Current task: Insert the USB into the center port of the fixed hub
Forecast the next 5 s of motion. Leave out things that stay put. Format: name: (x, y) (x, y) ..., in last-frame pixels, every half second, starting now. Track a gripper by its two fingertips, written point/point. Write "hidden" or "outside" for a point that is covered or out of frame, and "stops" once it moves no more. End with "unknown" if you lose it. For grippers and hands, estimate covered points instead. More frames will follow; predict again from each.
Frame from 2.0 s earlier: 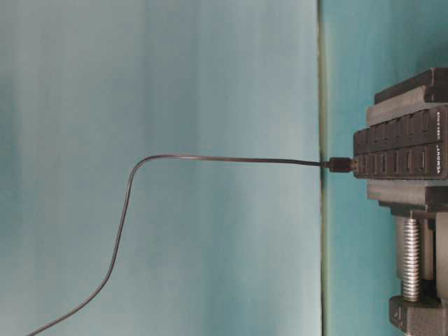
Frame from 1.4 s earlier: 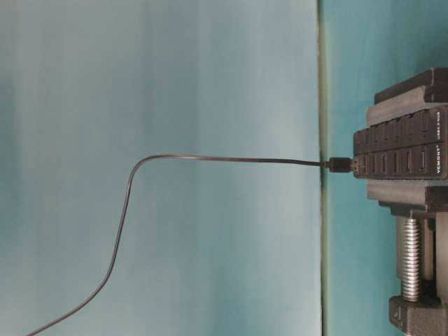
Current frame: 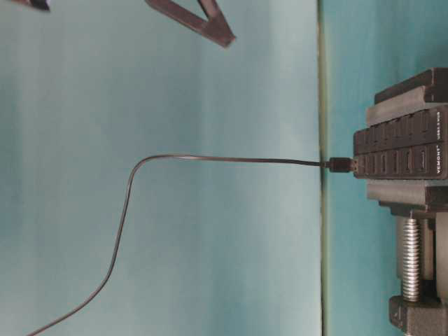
black USB plug with cable: (342, 165) (342, 165) (342, 165) (342, 165) (342, 165) (342, 165) (342, 165) (342, 165) (342, 166) (327, 167) (303, 168)
black robot gripper: (231, 43)/(229, 43) (265, 95)/(263, 95) (288, 117)/(285, 117) (308, 132)/(305, 132) (325, 145)/(323, 145) (341, 158)/(315, 155) (344, 169)/(318, 164) (336, 171)/(325, 167) (334, 172)/(328, 170) (319, 172)/(315, 171) (293, 174)/(290, 173)

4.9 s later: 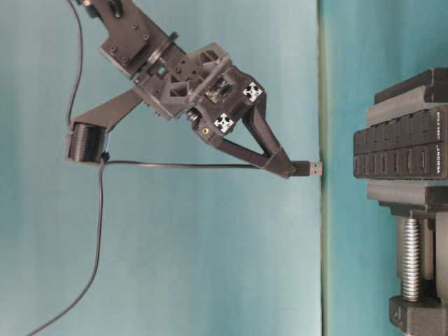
black USB plug with cable: (302, 168) (307, 171) (309, 171) (315, 169) (322, 169) (335, 168) (352, 167) (358, 167) (362, 166) stops
black robot gripper: (292, 174)/(289, 172) (296, 177)/(293, 175) (298, 177)/(296, 175) (304, 176)/(302, 174) (311, 175)/(309, 173) (324, 175)/(321, 173) (341, 173)/(338, 171) (347, 173)/(344, 171) (351, 173)/(347, 171) stops

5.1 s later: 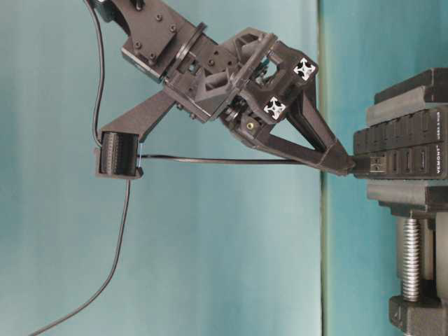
black USB plug with cable: (363, 165) (363, 163) (364, 160) (365, 159) (368, 164) (371, 164) (373, 164) stops
black robot gripper: (351, 170)/(348, 169) (352, 167)/(349, 166) (354, 161)/(350, 161) (356, 161)/(351, 162) (359, 169)/(355, 169) (361, 170)/(358, 170) (364, 170)/(360, 169) (367, 169)/(363, 169) (367, 171)/(363, 170) (385, 167)/(358, 166) (364, 151)/(335, 151)

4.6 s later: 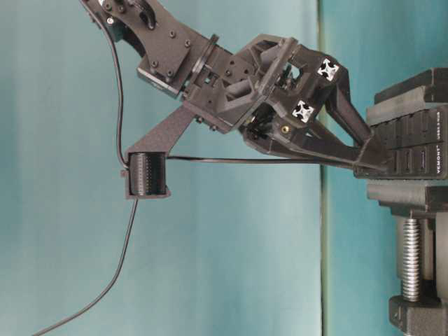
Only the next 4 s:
black robot gripper: (389, 167)/(357, 165) (357, 147)/(329, 147) (325, 128)/(301, 130) (294, 109)/(273, 113) (274, 86)/(257, 92) (266, 75)/(250, 84) stops

